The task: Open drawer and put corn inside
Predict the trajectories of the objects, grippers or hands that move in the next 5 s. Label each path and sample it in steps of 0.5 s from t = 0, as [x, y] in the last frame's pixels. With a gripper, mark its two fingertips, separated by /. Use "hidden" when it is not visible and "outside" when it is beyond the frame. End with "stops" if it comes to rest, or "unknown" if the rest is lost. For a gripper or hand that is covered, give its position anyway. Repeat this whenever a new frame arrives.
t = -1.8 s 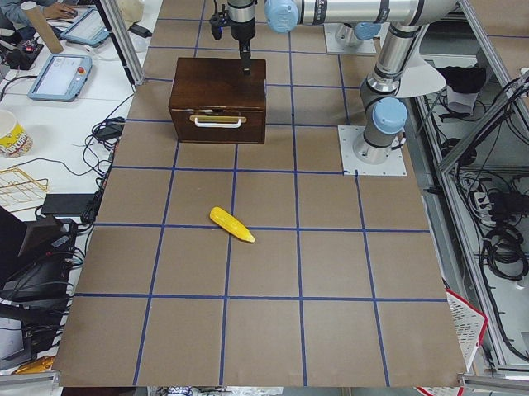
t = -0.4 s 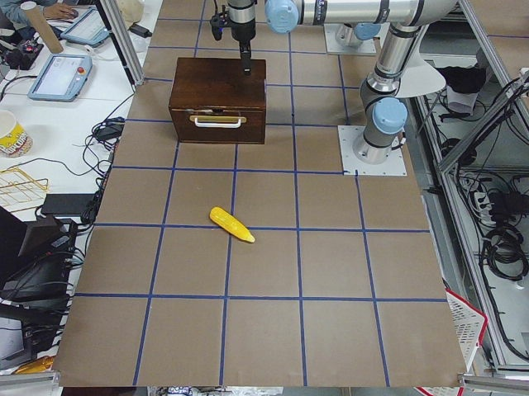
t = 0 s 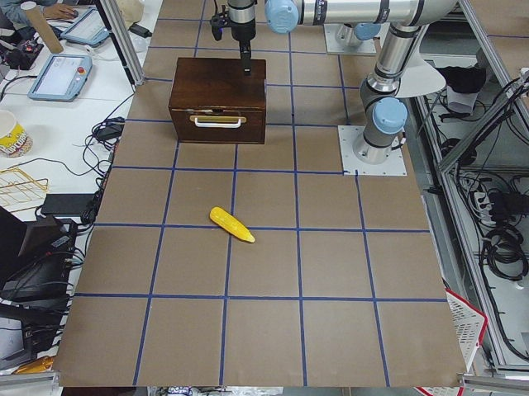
robot's left gripper: [248, 76]/[247, 59] [248, 76]/[247, 59] [247, 76]/[246, 59] [241, 79]/[239, 62] [229, 90]/[225, 72] [218, 108]/[215, 88] [209, 130]/[209, 108] [209, 142]/[210, 120] [212, 144]/[212, 122] [217, 143]/[217, 121] [218, 145]/[219, 123]

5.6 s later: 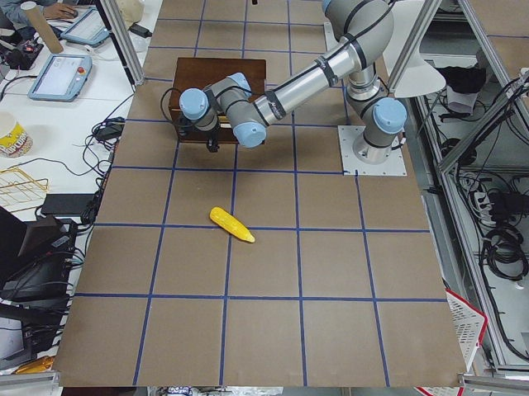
wooden drawer with white handle: [217, 113] [217, 119] [217, 124] [217, 127] [217, 130] [217, 133] stops
robot's left gripper: [217, 148]/[218, 126] [216, 154]/[216, 132] [217, 162]/[216, 140] [217, 167]/[215, 145] [217, 171]/[215, 148] [216, 173]/[214, 150] [216, 174]/[214, 151] [217, 178]/[214, 155] [208, 175]/[207, 151] [205, 186]/[212, 164] [210, 206]/[225, 186]

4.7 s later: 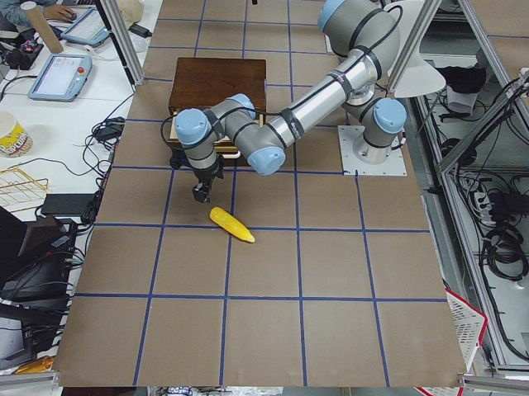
yellow corn cob: [231, 224] [231, 224] [231, 224] [231, 224] [231, 225] [224, 216] [213, 198] [207, 167] [203, 132] [204, 124] [208, 126]
robot's left gripper: [207, 196]/[218, 175] [216, 216]/[232, 197] [223, 225]/[240, 207] [223, 229]/[238, 213] [224, 230]/[235, 218] [221, 226]/[228, 218] [210, 206]/[216, 198] [201, 166]/[204, 160] [200, 130]/[201, 125] [204, 121]/[205, 115] [209, 127]/[209, 122]

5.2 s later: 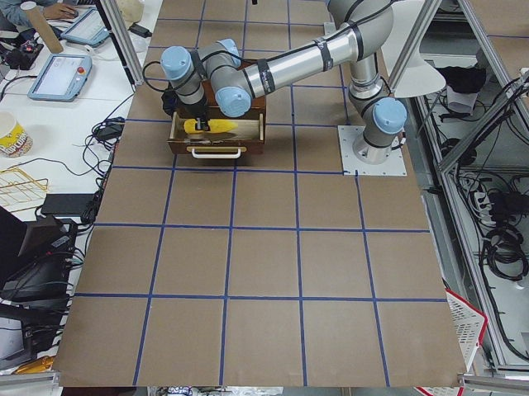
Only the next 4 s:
robot's left gripper: [208, 129]/[209, 124] [206, 132]/[206, 127] [208, 134]/[209, 126] [209, 136]/[210, 115] [208, 130]/[210, 109] [211, 104]/[213, 84] [223, 84]/[223, 66] [232, 78]/[232, 61] [238, 79]/[238, 62]

